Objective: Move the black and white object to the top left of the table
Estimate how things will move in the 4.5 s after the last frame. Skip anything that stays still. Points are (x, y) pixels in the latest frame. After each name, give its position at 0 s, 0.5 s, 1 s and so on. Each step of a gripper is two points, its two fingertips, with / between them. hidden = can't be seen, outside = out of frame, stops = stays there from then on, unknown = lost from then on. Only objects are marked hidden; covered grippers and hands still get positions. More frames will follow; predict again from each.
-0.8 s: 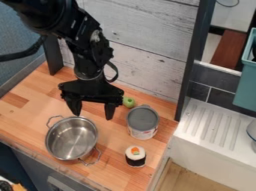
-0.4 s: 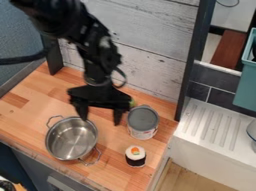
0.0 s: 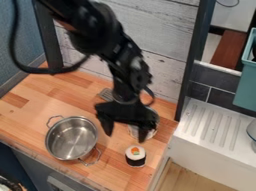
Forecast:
black and white sushi roll: (136, 156) (135, 156) (133, 156) (131, 156) (120, 133) (95, 111) (71, 88) (60, 80) (60, 77) (61, 85)
black robot gripper: (109, 136)/(141, 142) (118, 153)/(148, 160) (120, 160)/(142, 165) (122, 162)/(138, 166) (111, 140)/(127, 144) (88, 118)/(103, 120) (65, 95)/(79, 95) (54, 87)/(67, 85) (53, 84)/(69, 83) (49, 91)/(73, 89)

